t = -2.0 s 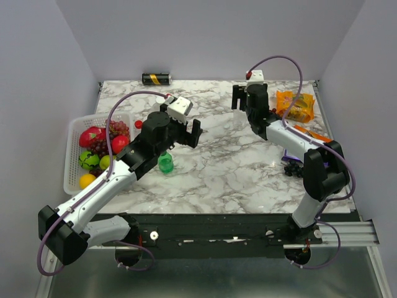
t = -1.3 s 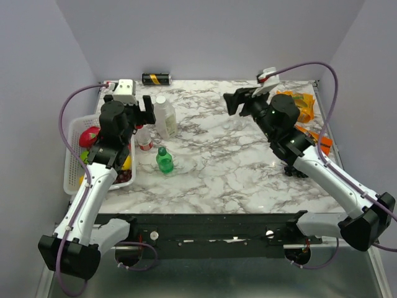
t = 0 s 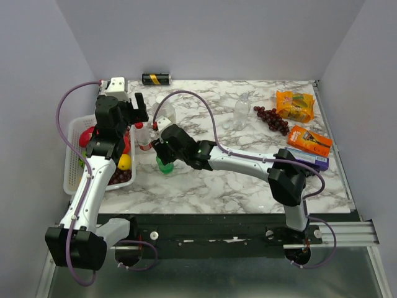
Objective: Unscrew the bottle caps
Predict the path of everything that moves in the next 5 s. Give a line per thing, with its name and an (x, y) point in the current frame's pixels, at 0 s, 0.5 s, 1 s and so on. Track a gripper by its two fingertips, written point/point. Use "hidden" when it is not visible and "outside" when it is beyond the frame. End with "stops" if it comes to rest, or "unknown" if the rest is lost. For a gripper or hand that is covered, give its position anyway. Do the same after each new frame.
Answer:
green plastic bottle: (164, 161) (182, 166) (208, 156) (220, 153) (219, 156) (219, 155) (219, 154) (218, 154) (216, 158) (216, 159) (219, 147)
robot's left gripper: (121, 105)/(144, 104) (124, 105)/(147, 104) (187, 113)/(201, 130) (216, 143)/(222, 161) (223, 156)/(226, 167) (222, 156)/(228, 167) (222, 151)/(229, 163) (220, 152)/(227, 163) (225, 164)/(223, 176) (224, 159)/(224, 171) (218, 147)/(225, 159)
robot's right gripper: (158, 155)/(167, 148) (171, 154)/(176, 151) (225, 138)/(229, 135) (225, 143)/(228, 140) (223, 144)/(226, 141) (228, 141)/(237, 135) (226, 136)/(233, 133) (224, 136)/(227, 134) (224, 148)/(224, 143) (226, 154)/(228, 141) (238, 138)/(245, 131)

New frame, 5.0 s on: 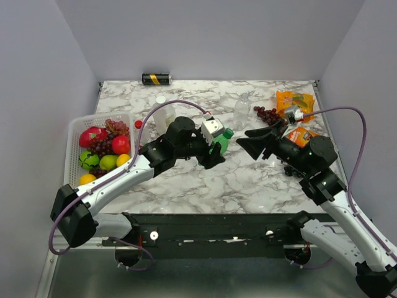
green plastic bottle: (219, 147) (216, 149) (216, 150) (217, 154) (218, 156) (219, 163) (220, 164) (220, 155) (218, 147) (217, 148) (218, 151)
green bottle cap: (228, 133) (229, 133) (229, 135) hidden hidden hidden (232, 148) (229, 140) (227, 134) (228, 134) hidden
robot's left gripper: (218, 147)/(225, 159) (217, 148)/(226, 159) (217, 149)/(226, 160) (216, 151)/(225, 162) (218, 154)/(227, 165) (226, 164)/(228, 176) (229, 175)/(226, 188) (223, 157)/(227, 170) (217, 147)/(225, 160) (217, 148)/(225, 160) (219, 151)/(226, 163)
robot's right gripper: (238, 138)/(245, 131) (226, 140)/(233, 136) (225, 140)/(231, 136) (224, 139)/(231, 136) (225, 136)/(229, 135) (222, 145)/(223, 140) (225, 160)/(223, 151) (228, 152)/(231, 137) (231, 138)/(238, 131) (225, 139)/(231, 133) (222, 139)/(227, 133)

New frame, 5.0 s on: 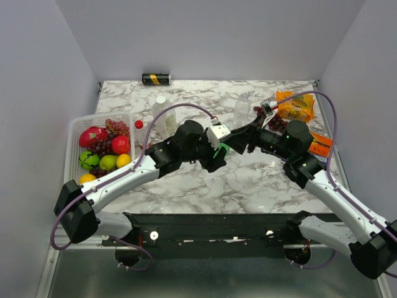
green plastic bottle: (218, 151) (219, 155) (220, 164) (219, 161) (219, 150) (219, 147) (219, 153) (220, 159) (222, 168) (225, 170) (226, 168)
green bottle cap: hidden hidden hidden (231, 145) (228, 136) (227, 133) (229, 138) (230, 143) (232, 151) (236, 155) (235, 154)
robot's left gripper: (219, 151)/(227, 163) (222, 155)/(228, 167) (227, 171)/(226, 184) (226, 163)/(227, 176) (219, 149)/(225, 161) (218, 148)/(225, 160) (219, 151)/(227, 164) (220, 152)/(227, 165) (229, 170)/(228, 184) (234, 173)/(231, 187) (233, 170)/(231, 185)
robot's right gripper: (222, 139)/(227, 133) (223, 137)/(225, 134) (225, 157)/(224, 150) (227, 157)/(228, 141) (232, 136)/(240, 129) (225, 139)/(232, 132) (221, 140)/(227, 134) (223, 137)/(227, 134) (227, 156)/(226, 149) (233, 159)/(231, 151) (234, 155)/(233, 135)

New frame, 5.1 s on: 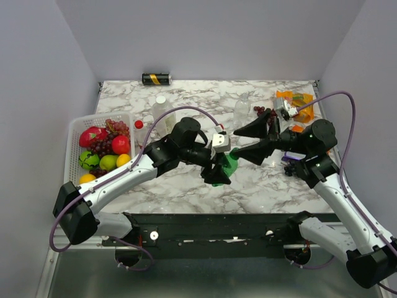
green plastic bottle: (226, 168) (221, 151) (219, 148) (218, 149) (218, 151) (218, 152) (220, 153) (220, 151) (200, 127) stops
green bottle cap: (235, 153) (230, 138) (228, 134) (228, 135) hidden hidden hidden hidden hidden hidden hidden
robot's left gripper: (232, 168)/(232, 182) (220, 150)/(227, 163) (218, 148)/(226, 161) (218, 150)/(226, 162) (218, 151)/(226, 163) (217, 153)/(225, 165) (221, 154)/(227, 167) (219, 153)/(226, 165) (200, 129)/(210, 139) stops
robot's right gripper: (234, 150)/(234, 131) (241, 138)/(247, 130) (229, 141)/(234, 134) (225, 139)/(231, 133) (222, 138)/(228, 132) (219, 138)/(224, 133) (225, 136)/(228, 132) (241, 129)/(245, 125) (232, 148)/(237, 147) (225, 153)/(231, 152) (223, 145)/(228, 145)

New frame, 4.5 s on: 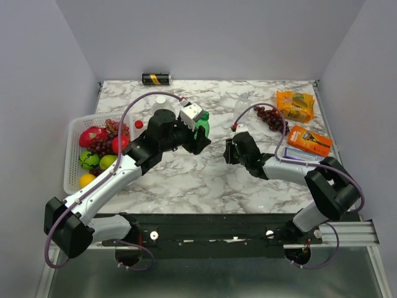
green plastic bottle: (201, 128) (201, 128) (201, 128) (205, 133) (218, 150) (220, 155) (221, 158) (222, 157) (227, 152) (236, 143) (242, 137)
robot's left gripper: (200, 131)/(211, 141) (201, 131)/(211, 141) (201, 131)/(211, 141) (204, 133)/(213, 144) (219, 151)/(225, 164) (222, 155)/(227, 169) (222, 157)/(227, 171) (220, 156)/(227, 173) (218, 150)/(227, 170) (181, 118)/(200, 131) (179, 117)/(198, 129)
robot's right gripper: (225, 153)/(231, 152) (223, 146)/(229, 145) (223, 144)/(231, 143) (223, 142)/(235, 140) (235, 134)/(249, 131) (228, 144)/(236, 138) (223, 148)/(229, 143) (224, 147)/(227, 144) (237, 133)/(243, 131) (243, 124)/(250, 124) (241, 126)/(247, 125)

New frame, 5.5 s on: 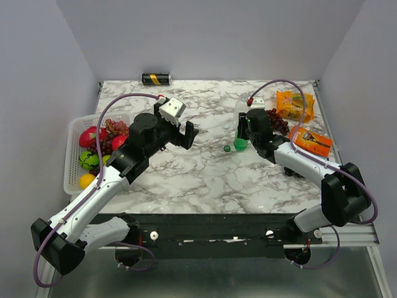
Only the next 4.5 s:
white plastic bottle: hidden (165, 118) (165, 118) (165, 118) (165, 118) (175, 122) (199, 133) (215, 146) stops
robot's left gripper: (178, 117)/(198, 129) (164, 113)/(185, 121) (128, 105)/(152, 107) (120, 105)/(144, 105) (122, 105)/(146, 105) (135, 103)/(157, 107) (184, 115)/(198, 133) (207, 134)/(216, 156) (208, 138)/(221, 158) (207, 143)/(219, 160)
robot's right gripper: (239, 127)/(248, 126) (237, 122)/(255, 120) (187, 101)/(202, 93) (158, 104)/(172, 96) (154, 107)/(165, 101) (166, 108)/(174, 103) (202, 118)/(210, 113) (217, 127)/(225, 124) stops

